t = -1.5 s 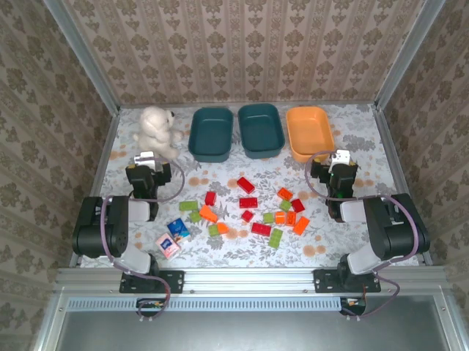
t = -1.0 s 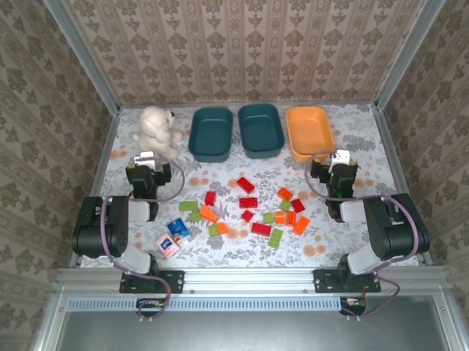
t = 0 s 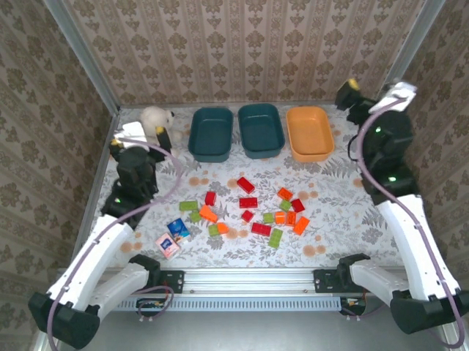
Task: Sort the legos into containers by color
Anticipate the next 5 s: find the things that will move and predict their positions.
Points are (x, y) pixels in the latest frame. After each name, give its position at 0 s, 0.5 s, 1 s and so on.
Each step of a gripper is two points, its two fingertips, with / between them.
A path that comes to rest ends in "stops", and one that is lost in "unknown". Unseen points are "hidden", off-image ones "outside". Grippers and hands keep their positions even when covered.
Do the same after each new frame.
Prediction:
small red lego brick: (298, 205) (298, 205) (298, 205) (298, 205) (297, 205) (296, 204) (295, 201) (301, 160) (304, 131) (304, 138) (304, 137)
robot's left gripper: (123, 138)/(155, 129) (140, 167)/(166, 152) (179, 181)/(205, 171) (196, 177)/(221, 170) (209, 178)/(231, 174) (209, 178)/(232, 174) (209, 178)/(232, 174) (217, 173)/(239, 169) (232, 145)/(253, 139) (232, 146)/(253, 140) (208, 157)/(230, 147)
robot's right gripper: (353, 83)/(386, 95) (303, 147)/(325, 151) (301, 201)/(320, 215) (297, 195)/(308, 212) (295, 197)/(302, 211) (294, 198)/(301, 213) (294, 201)/(300, 212) (299, 156)/(306, 166) (303, 126)/(310, 134) (302, 133)/(311, 143) (304, 101)/(316, 113)

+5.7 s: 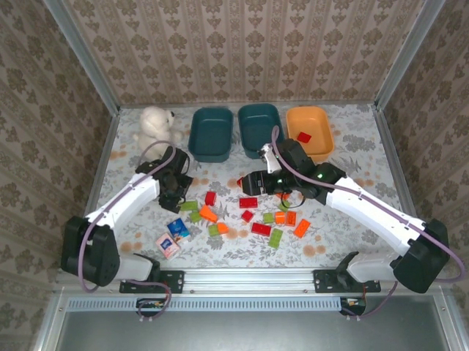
long green lego brick: (188, 205) (188, 205) (189, 206) (188, 198) (197, 167) (212, 138) (211, 139) stops
robot's left gripper: (177, 206)/(186, 187) (184, 212)/(185, 195) (186, 212)/(187, 198) (185, 210)/(186, 203) (191, 156)/(194, 149) (210, 135)/(216, 132) (207, 141)/(214, 138) (203, 144)/(218, 138) (218, 123)/(238, 118) (216, 174)/(235, 174) (214, 172)/(233, 172)
robot's right gripper: (243, 186)/(258, 184) (240, 189)/(255, 185) (240, 189)/(255, 185) (240, 189)/(256, 185) (247, 177)/(263, 175) (256, 166)/(273, 168) (266, 167)/(284, 171) (284, 177)/(302, 183) (305, 216)/(324, 225) (300, 219)/(316, 230) (299, 221)/(313, 232)

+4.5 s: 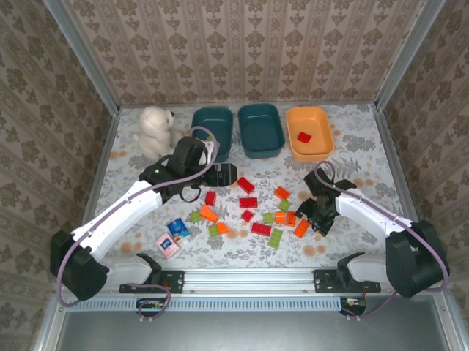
long orange lego brick: (302, 228) (303, 229) (303, 230) (295, 197) (284, 170) (271, 155) (257, 140) stops
robot's left gripper: (216, 174)/(235, 174) (214, 172)/(233, 172) (214, 171)/(233, 171) (213, 173)/(232, 172) (201, 164)/(218, 156) (197, 158)/(214, 149) (192, 160)/(209, 152) (184, 192)/(198, 185) (182, 208)/(191, 199) (186, 215)/(196, 207) (192, 219)/(203, 211)
robot's right gripper: (300, 219)/(315, 230) (299, 221)/(313, 232) (302, 226)/(312, 233) (302, 219)/(308, 224) (268, 139)/(275, 142) (257, 128)/(264, 131) (252, 127)/(266, 134) (243, 104)/(259, 108) (253, 184)/(268, 183) stops

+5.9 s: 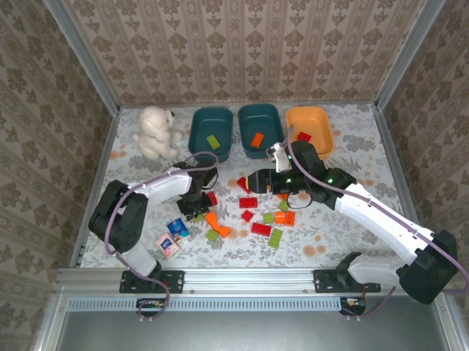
small green lego brick: (198, 216) (199, 184) (202, 150) stops
red lego brick: (211, 199) (211, 199) (211, 199) (211, 199) (211, 199) (211, 199) (211, 199) (213, 198) (280, 150) (305, 136) (303, 146)
robot's left gripper: (193, 218)/(200, 215) (195, 160)/(202, 157) (198, 142)/(204, 140) (198, 147)/(209, 145) (195, 138)/(211, 134) (156, 178)/(176, 166) (144, 201)/(162, 187) (145, 200)/(164, 185) (187, 181)/(206, 172) (204, 168)/(223, 162) (204, 169)/(223, 163)
robot's right gripper: (247, 184)/(260, 184) (254, 169)/(266, 171) (254, 154)/(268, 158) (261, 156)/(276, 160) (267, 171)/(284, 173) (210, 204)/(228, 197) (204, 205)/(219, 198) (209, 198)/(215, 195) (287, 125)/(295, 126) (300, 148)/(307, 150) (299, 147)/(310, 150)

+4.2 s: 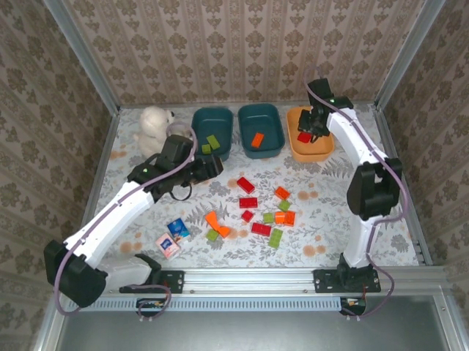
red lego brick: (307, 130) (304, 140) (302, 148) stops
sloped orange lego brick: (213, 220) (213, 220) (213, 220) (213, 220) (213, 220) (213, 220) (213, 220) (219, 205) (243, 157) (260, 139) (264, 142)
robot's left gripper: (199, 174)/(218, 167) (204, 168)/(223, 162) (204, 169)/(223, 163) (204, 170)/(223, 165) (204, 182)/(222, 177) (204, 224)/(221, 215) (206, 226)/(218, 220) (208, 222)/(214, 219) (239, 153)/(245, 151) (257, 136)/(263, 136) (264, 143)/(269, 143)
robot's right gripper: (304, 129)/(311, 131) (300, 148)/(307, 150) (298, 144)/(311, 148) (293, 113)/(309, 117) (280, 184)/(297, 184) (271, 203)/(287, 202) (270, 203)/(286, 202) (270, 202)/(286, 201) (291, 169)/(308, 172) (292, 160)/(308, 165) (297, 160)/(313, 166)

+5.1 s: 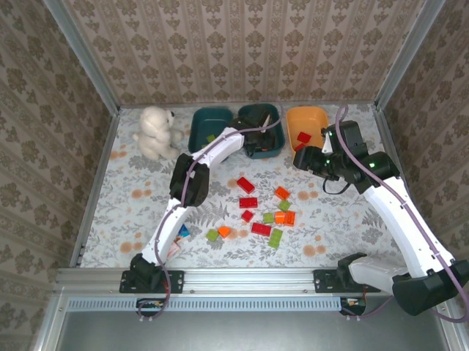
long red lego brick: (245, 185) (245, 185) (245, 185) (245, 185) (260, 174) (284, 157) (308, 139) (316, 142) (319, 146) hidden (320, 146)
robot's left gripper: (262, 144)/(270, 144) (258, 130)/(273, 130) (205, 113)/(222, 105) (178, 185)/(194, 176) (173, 190)/(189, 180) (179, 190)/(196, 180) (212, 174)/(229, 169) (213, 171)/(230, 166) (212, 172)/(229, 167) (230, 184)/(246, 184) (273, 198)/(289, 205)
robot's right gripper: (297, 160)/(313, 166) (297, 158)/(313, 163) (266, 172)/(285, 170) (242, 188)/(259, 181) (241, 187)/(252, 182) (244, 179)/(251, 176) (309, 132)/(316, 133) (313, 146)/(320, 147) (309, 133)/(324, 137) (284, 138)/(301, 140) (314, 172)/(335, 177)

